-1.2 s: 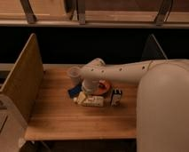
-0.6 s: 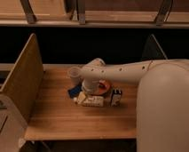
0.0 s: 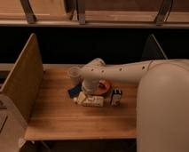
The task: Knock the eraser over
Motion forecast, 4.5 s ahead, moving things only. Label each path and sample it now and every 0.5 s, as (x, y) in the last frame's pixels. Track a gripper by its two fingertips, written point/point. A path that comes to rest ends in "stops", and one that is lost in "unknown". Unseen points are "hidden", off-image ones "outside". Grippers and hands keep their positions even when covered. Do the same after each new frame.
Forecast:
black eraser with white label: (116, 98) (116, 98) (116, 98) (116, 98) (116, 98) hidden hidden (116, 97) (117, 95) (119, 93)
robot's right gripper: (80, 103)/(94, 92) (81, 102)/(92, 93) (85, 99)/(88, 97) (99, 106)/(100, 105) (108, 110)/(109, 110) (108, 111)/(109, 110) (121, 116)/(122, 116) (128, 111)/(129, 111) (120, 93)/(121, 92) (110, 88)/(112, 86)

